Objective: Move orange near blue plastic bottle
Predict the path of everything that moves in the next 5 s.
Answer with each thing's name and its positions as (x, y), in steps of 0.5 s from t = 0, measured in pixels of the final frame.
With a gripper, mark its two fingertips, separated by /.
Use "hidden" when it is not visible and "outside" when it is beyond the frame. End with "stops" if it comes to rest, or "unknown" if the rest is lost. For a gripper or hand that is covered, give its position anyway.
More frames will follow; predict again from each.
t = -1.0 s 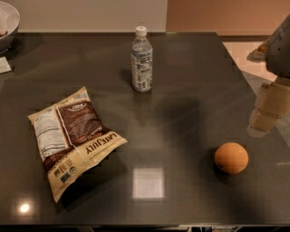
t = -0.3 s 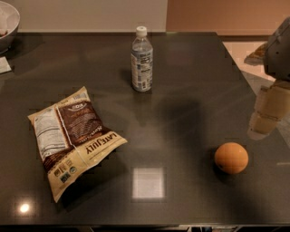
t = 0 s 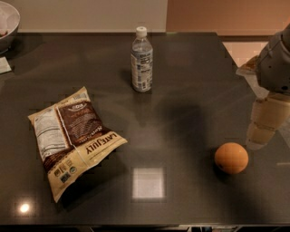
orange: (232, 158) (232, 158) (232, 158) (232, 158) (232, 158) (228, 150) (224, 141) (220, 132) (211, 118) (196, 110) (189, 102)
robot gripper: (237, 72)/(252, 147) (225, 89)/(248, 162) (219, 100)/(244, 169) (216, 108)/(241, 171) (213, 116)/(237, 174) (214, 120)/(232, 163) (215, 124)/(227, 153) (211, 115)/(222, 144) (203, 101)/(212, 129) (190, 95)/(198, 120) (184, 87)/(190, 111)

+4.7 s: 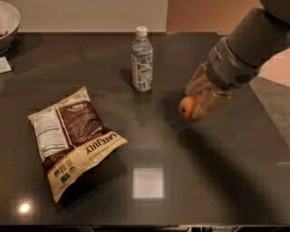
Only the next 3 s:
orange: (192, 108) (187, 99) (183, 90) (179, 83) (173, 83) (169, 82) (167, 80)
robot gripper: (187, 92)/(194, 117) (183, 85)/(189, 107) (180, 76)/(184, 97) (176, 70)/(179, 89) (170, 70)/(173, 89) (166, 69)/(168, 88) (164, 68)/(167, 85)

